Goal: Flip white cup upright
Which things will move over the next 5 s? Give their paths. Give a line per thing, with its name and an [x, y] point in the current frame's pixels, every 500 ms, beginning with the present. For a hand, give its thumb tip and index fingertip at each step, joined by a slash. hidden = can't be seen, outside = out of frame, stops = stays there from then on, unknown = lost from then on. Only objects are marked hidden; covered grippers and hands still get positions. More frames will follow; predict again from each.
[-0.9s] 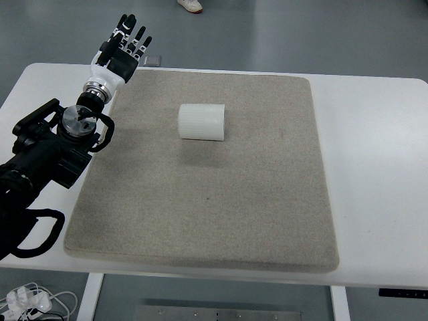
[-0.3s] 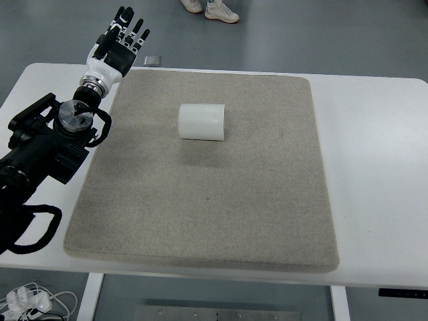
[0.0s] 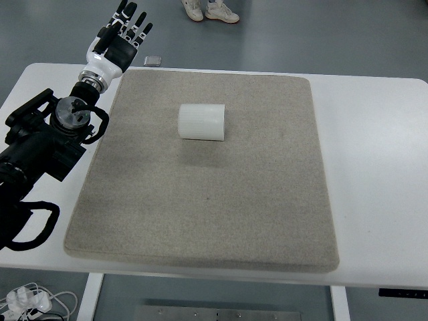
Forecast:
white cup: [201, 122] [201, 122] [201, 122] [201, 122] [201, 122] [201, 122] [201, 122] [201, 123] [201, 115] [209, 95] [218, 81]
black and white robot hand: [119, 24]/[134, 4] [151, 29]/[160, 1] [169, 51]/[181, 19] [176, 87]/[200, 51] [184, 122]/[218, 82] [195, 133]/[229, 96] [201, 138]/[233, 104] [203, 142]/[233, 110] [204, 135]/[232, 104] [215, 112]/[236, 77] [226, 92]/[237, 53]

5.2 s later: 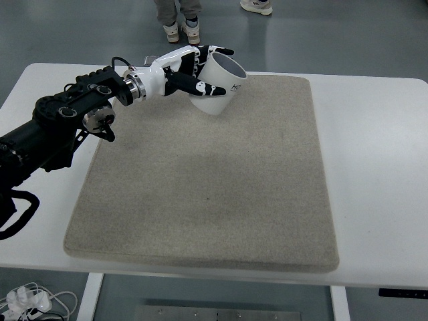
white cup: [217, 83] [211, 86] [206, 104] [203, 109] [206, 110] [208, 111] [206, 114] [204, 117] stops
black and white robot hand: [225, 92]/[233, 52] [217, 93]/[219, 50] [211, 110]/[211, 71] [210, 115]/[208, 77] [214, 117]/[211, 77] [211, 103]/[206, 65] [198, 67]/[191, 40] [185, 31]/[176, 15] [161, 6]/[152, 0] [128, 11]/[128, 5] [116, 29]/[128, 12]

